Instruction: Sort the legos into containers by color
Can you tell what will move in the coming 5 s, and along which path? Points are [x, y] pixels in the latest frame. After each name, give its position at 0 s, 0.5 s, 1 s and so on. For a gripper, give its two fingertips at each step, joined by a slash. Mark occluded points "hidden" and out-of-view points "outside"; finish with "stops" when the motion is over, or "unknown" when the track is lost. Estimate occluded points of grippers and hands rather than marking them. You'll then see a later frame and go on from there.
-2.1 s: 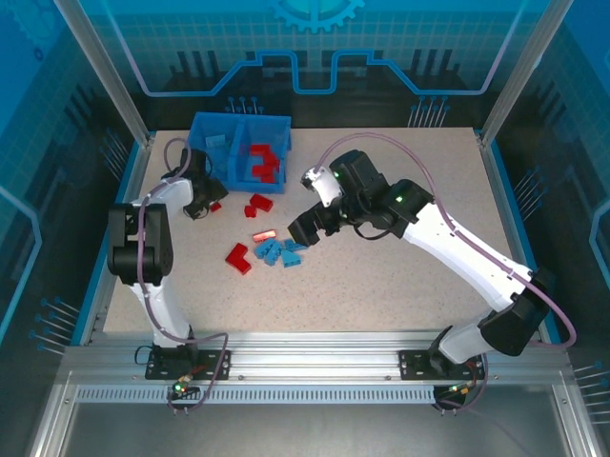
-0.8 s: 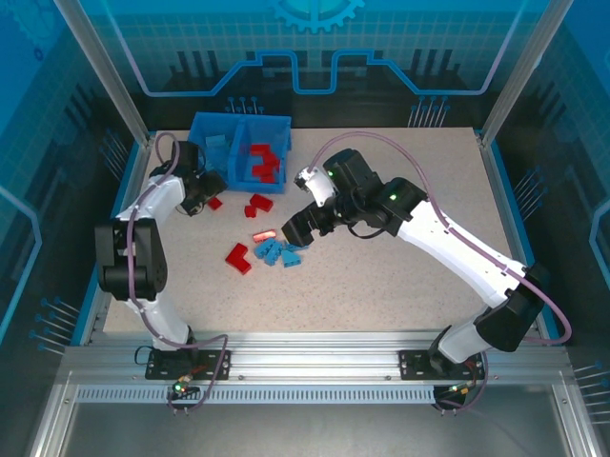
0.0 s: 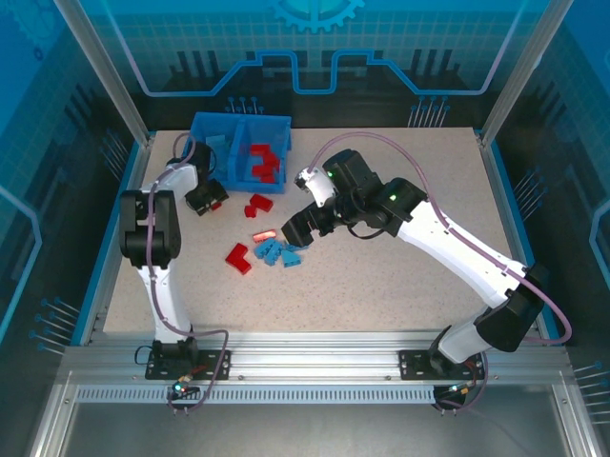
small red lego brick: [214, 204] [215, 199] [255, 150] [255, 157] [256, 159] [256, 159] hidden hidden hidden [255, 159] hidden
small red lego brick: [251, 211] [251, 211] [251, 211] [251, 211] [251, 211] [251, 211] [252, 212] [255, 191] [257, 167] [259, 149] hidden
robot's left gripper: [207, 210]/[220, 202] [211, 203]/[220, 198] [241, 142]/[251, 139] [242, 144]/[261, 141] [229, 171]/[250, 167] [237, 210]/[261, 210] [245, 210]/[261, 211] [246, 211]/[256, 211] [245, 143]/[256, 143] [245, 134]/[263, 133] [252, 183]/[272, 182]
robot's right gripper: [286, 231]/[312, 212] [285, 233]/[310, 213] [287, 228]/[314, 208] [294, 228]/[322, 208] [289, 229]/[316, 210] [290, 226]/[318, 209] [298, 227]/[327, 210] [298, 227]/[328, 210] [298, 225]/[328, 210] [303, 222]/[334, 207] [304, 216]/[335, 203]

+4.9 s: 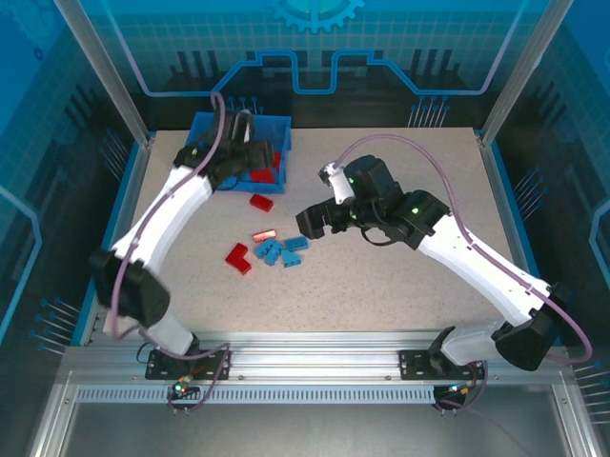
blue sloped lego brick: [290, 259] [290, 259] hidden hidden hidden hidden hidden hidden [223, 147] stops
robot's left gripper: [245, 156]/[266, 154] [277, 248]/[301, 248] [279, 261]/[303, 260] [285, 260]/[303, 260] [289, 253]/[305, 252] [268, 200]/[284, 196] [210, 139]/[224, 131] [205, 148]/[219, 134] [214, 148]/[233, 133] [282, 223]/[308, 218] [287, 241]/[314, 237]
robot's right gripper: [301, 219]/[332, 205] [332, 210]/[364, 206] [343, 211]/[375, 211] [342, 216]/[373, 215] [346, 221]/[376, 219] [337, 224]/[365, 220] [333, 226]/[361, 221] [340, 225]/[368, 220] [337, 221]/[366, 216] [343, 216]/[374, 214] [351, 217]/[382, 215]

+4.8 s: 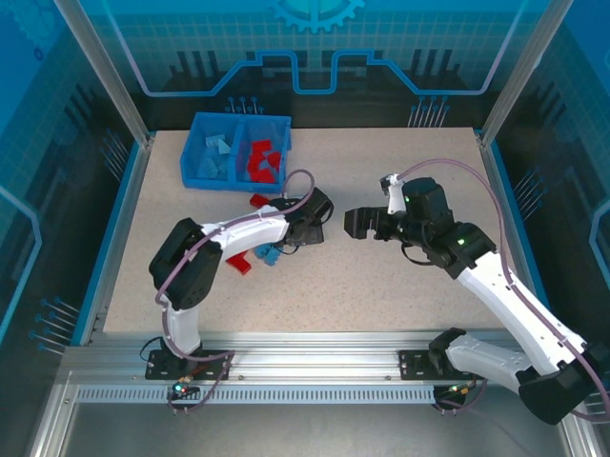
robot's left gripper: [284, 238]/[311, 235] [294, 243]/[317, 240] [295, 242]/[315, 240] [298, 217]/[319, 216] [217, 137]/[238, 128] [203, 140]/[223, 128] [191, 153]/[215, 134] [241, 237]/[270, 236] [250, 247]/[268, 251] [254, 249]/[267, 252] [262, 244]/[268, 246]
robot's right gripper: [348, 217]/[379, 215] [352, 218]/[383, 216] [352, 218]/[383, 217] [354, 217]/[384, 217] [356, 217]/[386, 217] [368, 219]/[399, 218] [356, 217]/[387, 217] [348, 217]/[378, 217] stops

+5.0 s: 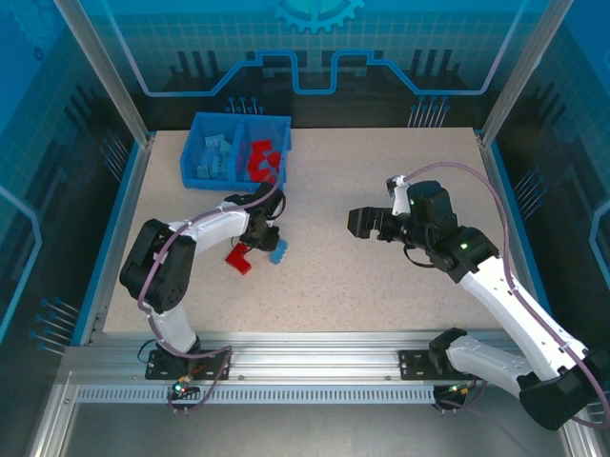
robot's left gripper: [262, 244]/[268, 246] [262, 227]/[269, 228] [242, 205]/[248, 205] [207, 129]/[216, 125] [202, 140]/[223, 129] [180, 195]/[217, 198] [189, 230]/[224, 238] [194, 229]/[227, 237] stops
robot's right gripper: [352, 216]/[382, 216] [351, 216]/[382, 216] [351, 216]/[382, 216] [353, 218]/[384, 218] [337, 208]/[369, 208] [255, 208]/[287, 210] [239, 222]/[264, 226] [250, 226]/[260, 227] [267, 200]/[274, 199] [262, 151]/[271, 149] [242, 135]/[268, 131]

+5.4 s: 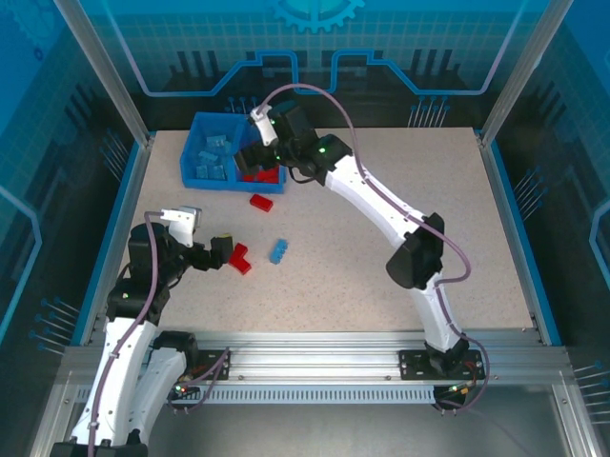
red rectangular lego brick: [261, 202] hidden hidden hidden hidden hidden [257, 207] hidden hidden hidden [249, 132]
robot's right gripper: [240, 158]/[267, 143] [253, 214]/[281, 203] [250, 211]/[277, 203] [247, 210]/[270, 202] [257, 212]/[268, 206] [254, 187]/[262, 182] [248, 192]/[266, 181] [256, 213]/[273, 200] [252, 210]/[264, 201] [256, 212]/[263, 207] [247, 171]/[255, 166]

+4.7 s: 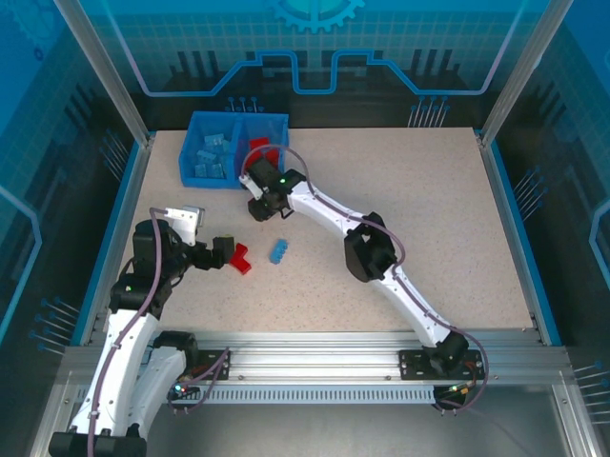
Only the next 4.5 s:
red rectangular lego brick: hidden [249, 132] hidden hidden hidden [259, 144] [259, 144] [259, 144] hidden [258, 143]
red rectangular lego brick: [236, 254] [236, 254] [236, 254] [236, 254] [236, 254] [236, 256] [235, 260] hidden hidden [256, 136]
robot's left gripper: [197, 231]/[230, 238] [197, 231]/[230, 238] [197, 231]/[230, 238] [193, 234]/[227, 234] [216, 251]/[248, 243] [223, 254]/[246, 252] [229, 246]/[239, 244] [236, 152]/[247, 150] [241, 136]/[264, 133] [184, 157]/[222, 157]
robot's right gripper: [257, 213]/[264, 207] [245, 144]/[254, 140] [246, 151]/[262, 143] [245, 143]/[269, 132] [287, 209]/[309, 191] [293, 228]/[315, 214] [290, 225]/[314, 214] [295, 216]/[322, 206] [306, 217]/[335, 208] [258, 274]/[280, 246]

